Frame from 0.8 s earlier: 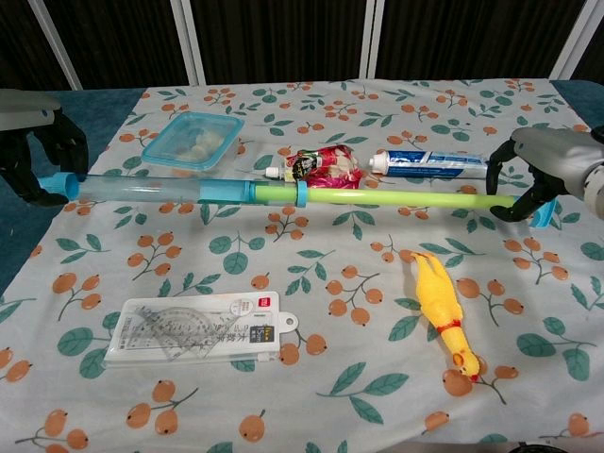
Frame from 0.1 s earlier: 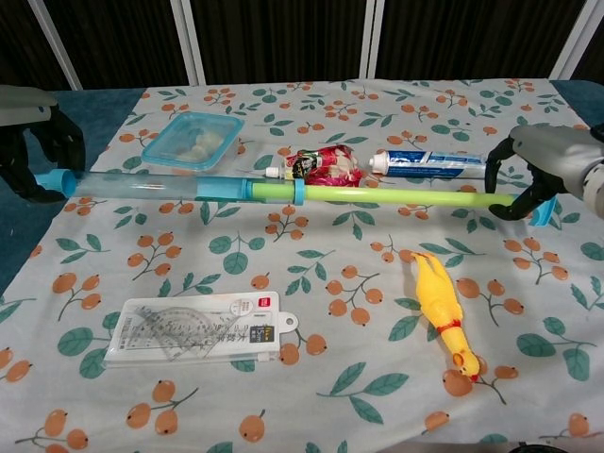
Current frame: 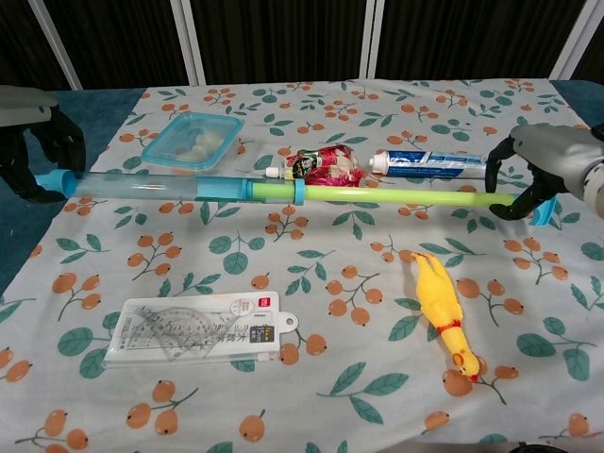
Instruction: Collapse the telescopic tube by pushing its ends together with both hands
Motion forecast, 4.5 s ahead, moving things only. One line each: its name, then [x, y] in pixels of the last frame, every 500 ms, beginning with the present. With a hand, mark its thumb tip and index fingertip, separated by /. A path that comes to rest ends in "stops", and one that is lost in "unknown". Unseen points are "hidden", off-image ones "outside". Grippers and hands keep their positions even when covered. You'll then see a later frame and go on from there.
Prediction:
blue and green telescopic tube: [293, 192] [293, 193] [297, 193] [304, 194] [308, 196] [312, 198] [317, 199] [319, 206] [319, 220] [319, 225]
left robot hand: [65, 197]/[79, 176] [67, 197]/[80, 176] [82, 199]/[96, 177] [106, 200]/[120, 179] [130, 201]/[143, 179] [147, 203]/[159, 179] [160, 204]/[171, 180] [171, 208]/[183, 179] [144, 203]/[169, 137] outside
right robot hand: [489, 208]/[491, 193] [489, 208]/[490, 193] [475, 208]/[475, 192] [460, 209]/[460, 193] [441, 211]/[441, 195] [430, 212]/[430, 195] [425, 214]/[425, 197] [424, 217]/[422, 199] [455, 215]/[440, 160] outside

